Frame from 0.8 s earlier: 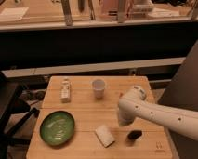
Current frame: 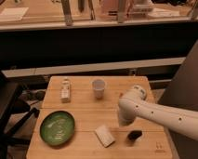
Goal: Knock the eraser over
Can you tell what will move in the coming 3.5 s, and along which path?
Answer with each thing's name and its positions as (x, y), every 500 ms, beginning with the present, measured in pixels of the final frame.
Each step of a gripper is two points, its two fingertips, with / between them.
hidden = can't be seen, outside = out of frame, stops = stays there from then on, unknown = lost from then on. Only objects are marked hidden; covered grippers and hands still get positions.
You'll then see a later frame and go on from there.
black eraser: (134, 136) (134, 136) (134, 136) (134, 136) (134, 136) (135, 137) (136, 139) (136, 141)
robot's right gripper: (122, 125)/(121, 123) (121, 125)/(121, 123) (121, 125)/(121, 123) (121, 125)/(121, 123) (121, 125)/(121, 123) (123, 124)/(123, 123) (128, 126)/(127, 124) (136, 133)/(136, 131)

